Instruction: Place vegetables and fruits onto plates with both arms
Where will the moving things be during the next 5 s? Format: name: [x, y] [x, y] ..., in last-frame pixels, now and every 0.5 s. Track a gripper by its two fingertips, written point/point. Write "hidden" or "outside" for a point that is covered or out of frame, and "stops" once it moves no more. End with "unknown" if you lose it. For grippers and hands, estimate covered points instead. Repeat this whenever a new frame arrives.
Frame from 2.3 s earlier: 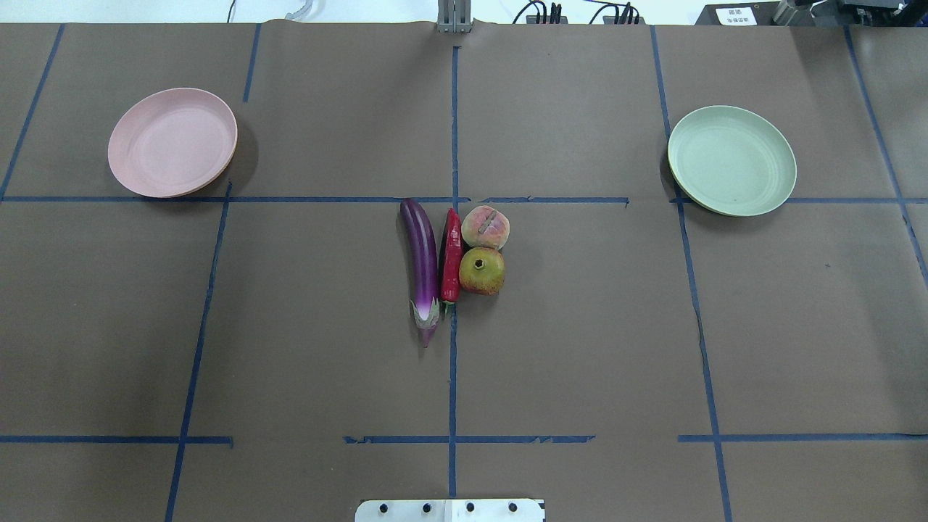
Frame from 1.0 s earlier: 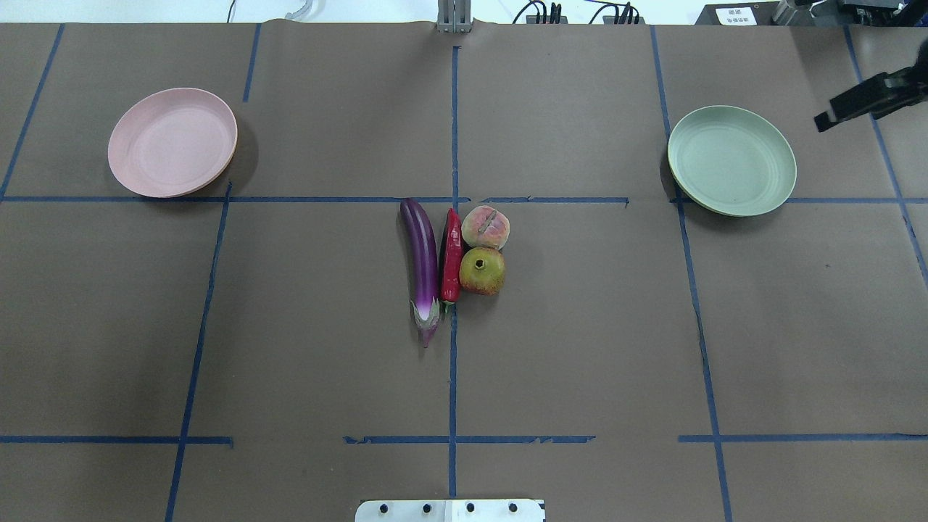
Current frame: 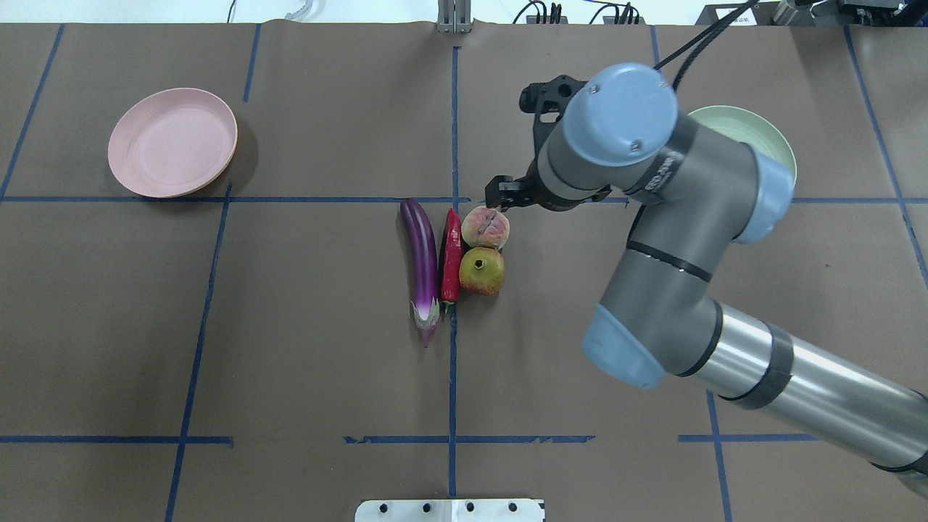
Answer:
green-red pomegranate: [481, 271] [481, 271] [482, 265] [482, 257] [483, 250] [591, 171] [700, 138] [759, 158] [761, 175] [766, 184] [766, 184]
robot's right gripper: [505, 206]/[565, 202] [450, 236]/[507, 233] [451, 259]/[506, 254] [456, 269]/[507, 263] [458, 251]/[502, 247] [542, 156]/[589, 149] [700, 126]/[741, 114] [748, 159]/[785, 147] [739, 154]/[784, 140] [650, 114]/[701, 108] [500, 171]/[555, 169]

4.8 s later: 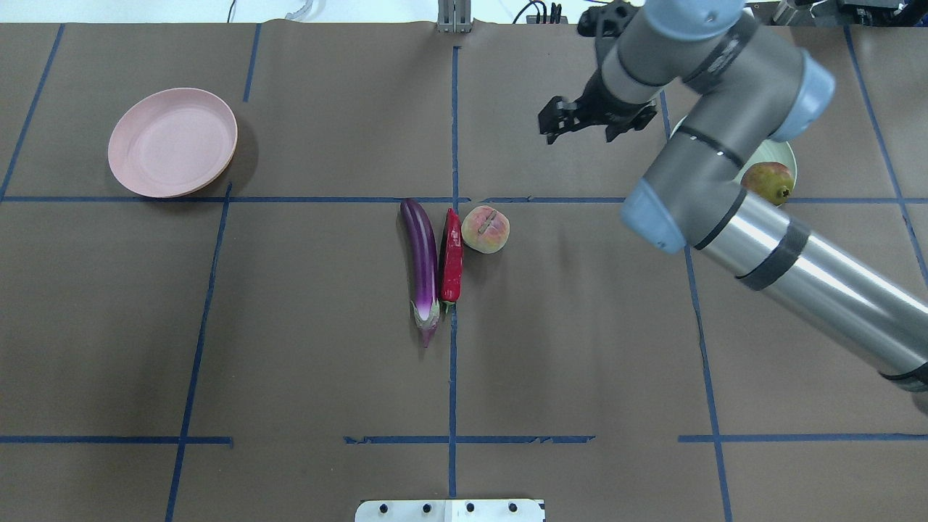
pale pink peach: [486, 228] [486, 228] [486, 228] [486, 217] [538, 175] [658, 110] [702, 139] [715, 171] [714, 181] [709, 177] [708, 175]
robot's left gripper: outside outside outside outside outside outside outside outside outside outside [49, 145]/[104, 148]
robot's right gripper: [550, 141]/[604, 138] [468, 206]/[522, 203] [464, 232]/[516, 227] [462, 236]/[509, 231] [494, 175]/[536, 172] [636, 119]/[677, 108] [696, 146]/[735, 134] [701, 139]/[750, 126] [805, 77]/[858, 64] outside outside

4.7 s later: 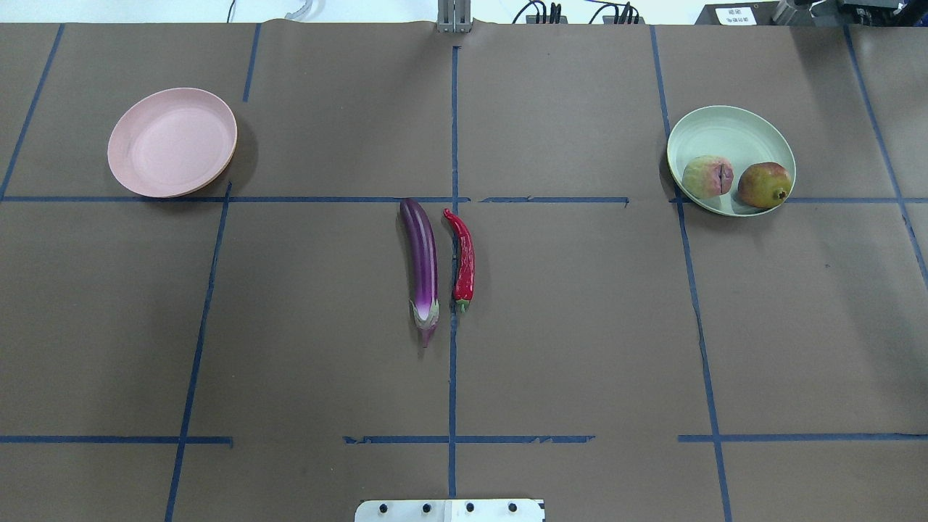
purple eggplant: [422, 270] [422, 270] [422, 270] [422, 270] [420, 272] [416, 271] [391, 240] [288, 151] [232, 143] [176, 135] [168, 132]
robot's left gripper: outside [129, 166]/[185, 168] [290, 227]/[346, 228] [370, 244]/[423, 239] [384, 254]/[435, 248] [393, 262]/[436, 257] [391, 236]/[412, 232] [269, 135]/[291, 134] [162, 102]/[180, 104] [144, 115]/[179, 120] [176, 110]/[227, 109]

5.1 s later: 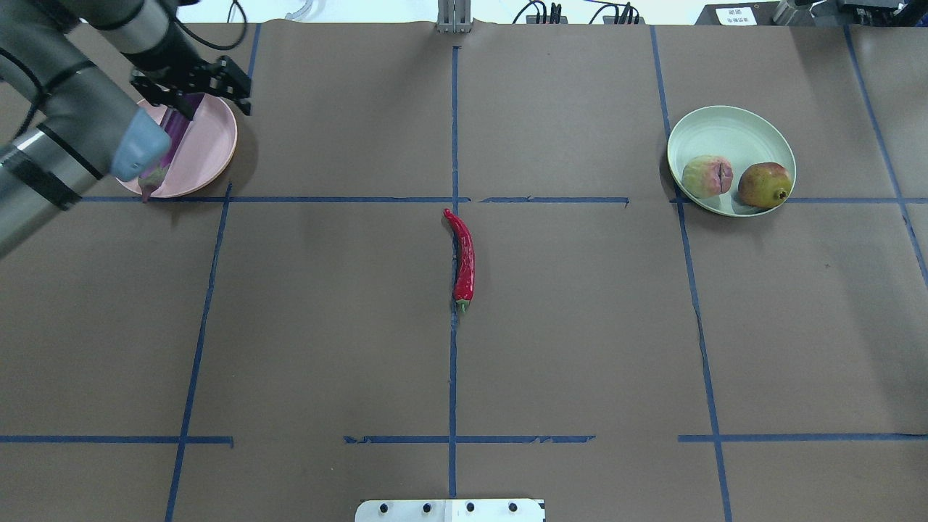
red chili pepper: [463, 260] [463, 260] [462, 258] [449, 235] [436, 212] [367, 183] [261, 149] [201, 130] stops
robot's left gripper: [196, 117]/[248, 113] [356, 192]/[410, 181] [436, 274]/[490, 268] [443, 287]/[488, 284] [450, 260]/[464, 258] [334, 165]/[349, 164] [196, 117]/[211, 120] [152, 120]/[194, 132] [101, 110]/[149, 125] outside outside

